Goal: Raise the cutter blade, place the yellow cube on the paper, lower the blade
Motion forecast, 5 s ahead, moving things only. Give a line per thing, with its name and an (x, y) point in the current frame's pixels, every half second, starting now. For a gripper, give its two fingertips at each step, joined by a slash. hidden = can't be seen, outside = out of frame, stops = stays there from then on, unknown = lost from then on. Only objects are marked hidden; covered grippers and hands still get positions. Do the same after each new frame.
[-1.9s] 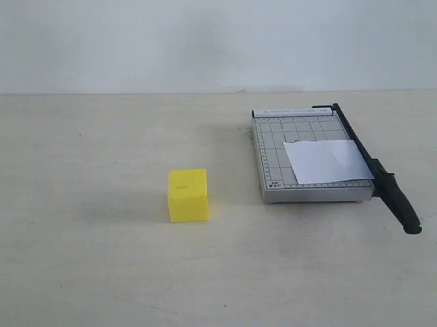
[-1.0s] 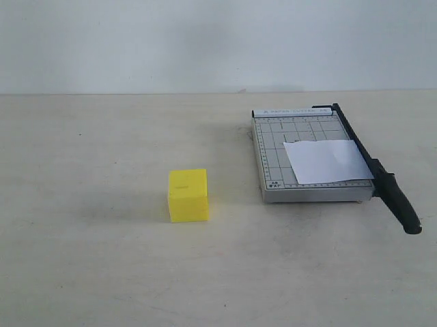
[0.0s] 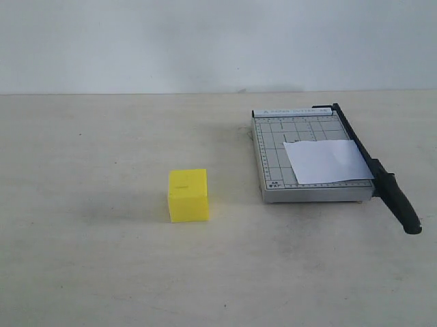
black cutter blade with handle: (380, 173) (380, 173) (380, 173) (380, 173) (380, 173) (383, 162) (387, 142) (388, 131) stops
right gripper: outside outside (373, 208)/(378, 177) (370, 211)/(381, 180) (369, 212)/(384, 182) (374, 196)/(387, 168) (386, 162)/(393, 140) (391, 142)/(394, 124) (391, 141)/(394, 123) (401, 105)/(400, 89) outside

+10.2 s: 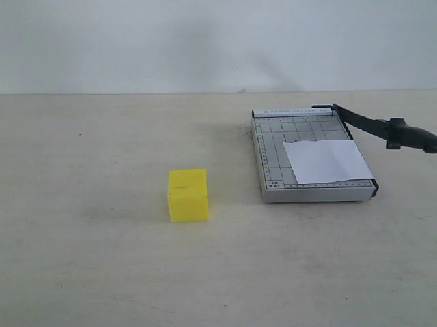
left gripper: outside (168, 102)/(172, 87) (234, 138)/(240, 126) (300, 174)/(308, 164) (334, 187)/(343, 179) (328, 181)/(336, 172) (330, 194)/(338, 186) (329, 198)/(338, 190) (333, 197)/(341, 190) (339, 196)/(346, 189) (347, 181)/(356, 173)

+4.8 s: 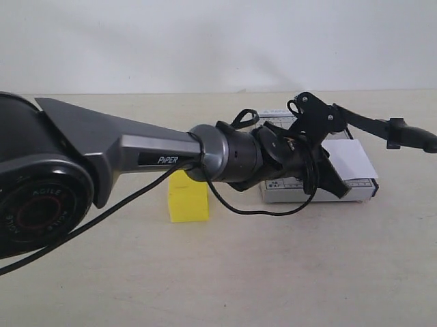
white paper sheet: (333, 161) (333, 161) (333, 161) (333, 161) (332, 159) (345, 162) (350, 163) stops
left gripper: (341, 197)/(349, 189) (349, 169)/(359, 160) (326, 187)/(335, 178) (319, 197)/(327, 189) (318, 197)/(326, 190) (334, 204)/(342, 196) (335, 198)/(343, 190) (311, 161)/(319, 151) (219, 150)/(225, 137) (194, 155)/(193, 136) (198, 173)/(195, 151)

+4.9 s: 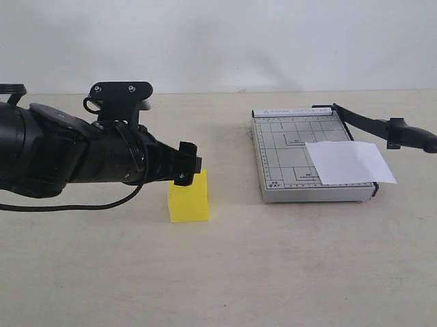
yellow cube: (188, 196) (188, 196) (188, 196) (188, 196) (188, 196) (188, 196) (193, 198) (200, 202) (212, 170) (285, 146) (311, 144)
left gripper: (197, 173)/(194, 151) (203, 174)/(199, 151) (209, 174)/(207, 152) (214, 177)/(213, 156) (214, 188)/(215, 168) (221, 186)/(223, 166) (225, 188)/(226, 168) (228, 190)/(230, 171) (236, 162)/(237, 144) (311, 143)/(315, 126) (342, 143)/(347, 128)

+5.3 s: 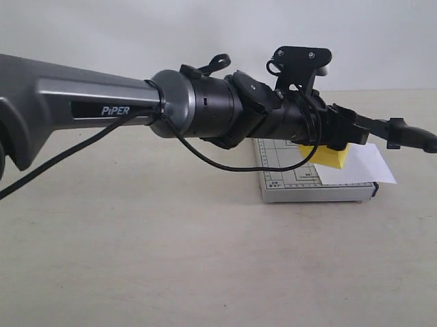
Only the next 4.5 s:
left gripper: (359, 142)/(363, 129) (356, 146)/(359, 133) (357, 147)/(360, 135) (357, 148)/(361, 135) (358, 149)/(362, 136) stops

